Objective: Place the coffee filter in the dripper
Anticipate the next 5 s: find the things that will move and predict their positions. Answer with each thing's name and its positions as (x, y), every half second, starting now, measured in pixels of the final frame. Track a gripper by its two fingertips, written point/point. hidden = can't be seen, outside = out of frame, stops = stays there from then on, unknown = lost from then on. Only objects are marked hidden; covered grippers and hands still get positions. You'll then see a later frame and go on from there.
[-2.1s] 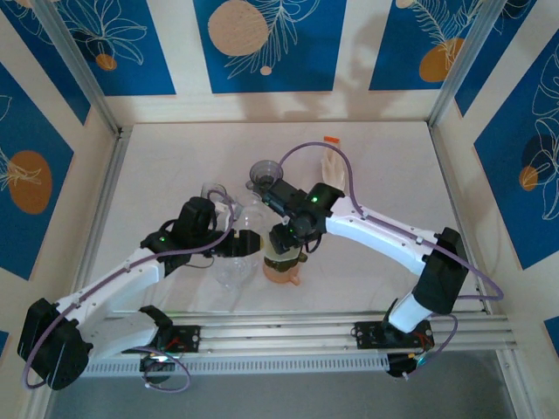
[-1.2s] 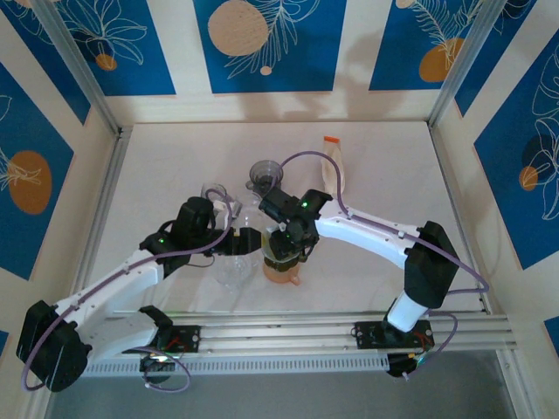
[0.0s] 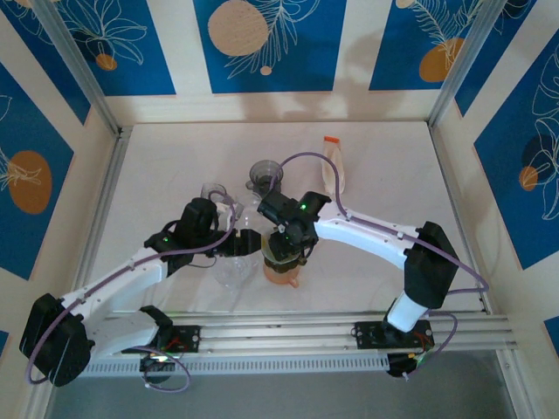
robot's left gripper: (252, 245)/(264, 243) (253, 245)/(264, 244) (251, 245)/(265, 243) (243, 234)/(258, 234) (231, 244)/(247, 243) (235, 249)/(248, 247) (239, 251)/(250, 249) (218, 240)/(229, 236) (212, 237)/(226, 231) (211, 217)/(226, 211) (214, 210)/(226, 203)
robot's right gripper: (281, 252)/(298, 243) (282, 245)/(301, 236) (295, 235)/(314, 227) (307, 243)/(326, 235) (320, 279)/(337, 273) (305, 297)/(318, 288) (298, 294)/(311, 285) (295, 292)/(308, 283) (296, 290)/(309, 280) (301, 289)/(314, 280) (305, 289)/(319, 280)

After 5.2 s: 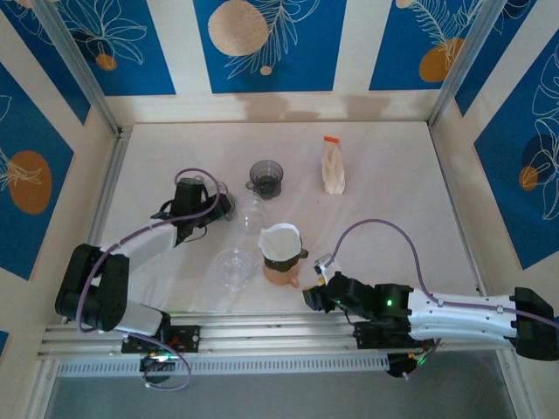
orange mug: (281, 271) (281, 271) (281, 271) (281, 271) (281, 271) (281, 271) (281, 271) (281, 270) (281, 270) (278, 266) (270, 257)
olive green dripper: (282, 251) (282, 251) (282, 251) (282, 251) (282, 251) (282, 251) (281, 250) (281, 249) (281, 249) (278, 245) (270, 236)
white paper coffee filter: (279, 242) (279, 242) (279, 242) (279, 242) (279, 242) (279, 242) (279, 241) (279, 241) (279, 240) (277, 236) (268, 226)
gray glass carafe: (219, 202) (219, 200) (214, 204) (199, 223) (194, 235) stops
robot's left gripper: (214, 209)/(226, 203) (215, 206)/(221, 203) (212, 208)/(216, 206) (196, 228)/(199, 226) (190, 242)/(194, 240) (184, 252)/(195, 243) (184, 232)/(197, 220) stops
robot's right gripper: (305, 289)/(319, 280) (306, 289)/(319, 280) (306, 289)/(319, 280) (303, 289)/(317, 280) (303, 290)/(317, 280) (304, 291)/(319, 281) (291, 292)/(306, 280) (291, 283)/(301, 275) (289, 283)/(296, 277) (288, 276)/(293, 272) (279, 265)/(283, 262)

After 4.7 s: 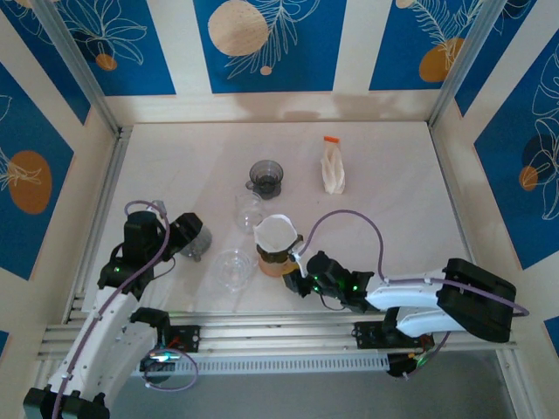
orange mug: (276, 263) (265, 254) (255, 245) (240, 232) (226, 219) (220, 213) stops
olive green dripper: (277, 242) (265, 231) (253, 221) (237, 208) (220, 195) (213, 189) stops
white paper coffee filter: (275, 233) (263, 222) (251, 210) (234, 198) (218, 186) (210, 180) stops
clear glass cup: (251, 214) (250, 209) (249, 204) (249, 194) (246, 188) stops
robot's left gripper: (185, 231)/(198, 219) (185, 229)/(197, 218) (184, 228)/(197, 217) (182, 232)/(195, 221) (180, 234)/(194, 223) (178, 234)/(193, 223) (177, 234)/(192, 223) (174, 235)/(191, 224) (177, 235)/(194, 226) (165, 229)/(183, 217) (177, 224)/(192, 214)
robot's right gripper: (284, 273)/(289, 269) (276, 261)/(280, 258) (264, 253)/(267, 249) (249, 240)/(252, 237) (234, 227)/(238, 223) (225, 221)/(231, 216) (228, 226)/(240, 216) (233, 223)/(247, 213) (251, 240)/(265, 229) (257, 243)/(271, 233) (263, 242)/(277, 232)

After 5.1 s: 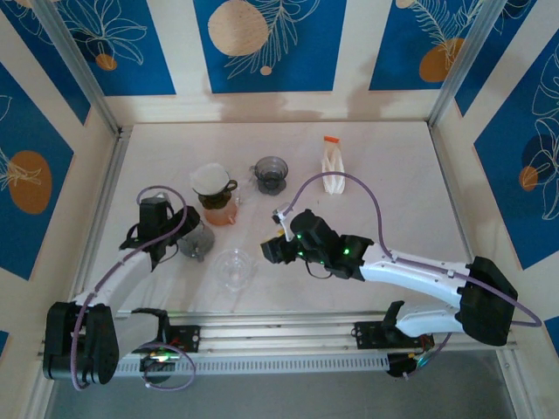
gray glass carafe: (196, 238) (204, 246) (213, 253) (214, 253) (214, 253) (230, 257) (263, 252) (272, 251) stops
clear dripper: (234, 270) (236, 271) (238, 271) (239, 271) (239, 271) (274, 257) (302, 251) (317, 248) (300, 241) (275, 232) (271, 234)
robot's left gripper: (179, 224)/(193, 214) (191, 234)/(203, 225) (199, 239)/(212, 231) (199, 240)/(211, 233) (200, 241)/(212, 233) (215, 246)/(228, 239) (252, 240)/(265, 236) (257, 233)/(273, 228) (236, 201)/(261, 200) (195, 215)/(223, 214) (183, 229)/(211, 226)
robot's right gripper: (264, 244)/(279, 234) (270, 247)/(285, 239) (252, 254)/(266, 244) (242, 260)/(252, 250) (248, 256)/(249, 255) (284, 245)/(285, 244) (315, 241)/(316, 241) (331, 240)/(332, 240) (325, 213)/(326, 213) (289, 221)/(291, 220) (284, 222)/(285, 221)

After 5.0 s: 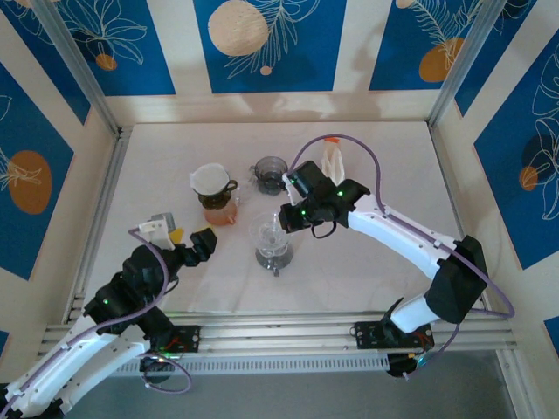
white paper coffee filter: (332, 169) (332, 169) (332, 169) (332, 169) (332, 169) (332, 169) (332, 169) (332, 169) (332, 169) (331, 170) (325, 178)
robot's right gripper: (284, 222)/(285, 221) (286, 219)/(287, 219) (279, 224)/(296, 220) (293, 204)/(314, 201) (328, 174)/(336, 174) (322, 159)/(329, 159) (326, 157)/(332, 156) (326, 162)/(331, 162) (329, 164)/(330, 164) (332, 161)/(332, 161) (333, 166)/(334, 166)

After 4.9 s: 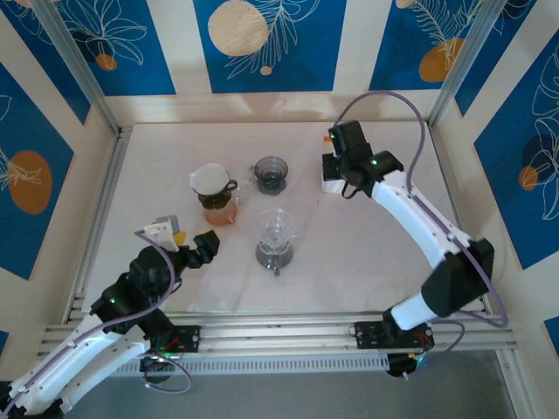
white paper coffee filter: (330, 171) (302, 206) (293, 218) (285, 227) (276, 224) (268, 220) (269, 222) stops
robot's left gripper: (186, 232)/(214, 229) (185, 233)/(214, 231) (183, 233)/(212, 232) (182, 235)/(210, 235) (184, 236)/(211, 236) (186, 237)/(213, 237) (193, 235)/(220, 237) (198, 234)/(224, 236) (206, 232)/(232, 235) (225, 222)/(247, 223) (237, 221)/(257, 221)
robot's right gripper: (335, 162)/(336, 162) (313, 195)/(314, 195) (298, 215)/(298, 215) (290, 212)/(291, 212) (282, 212)/(286, 211) (277, 210)/(294, 208) (266, 216)/(285, 211) (275, 220)/(278, 219) (284, 214)/(284, 214) (284, 215)/(284, 215) (285, 219)/(286, 219)

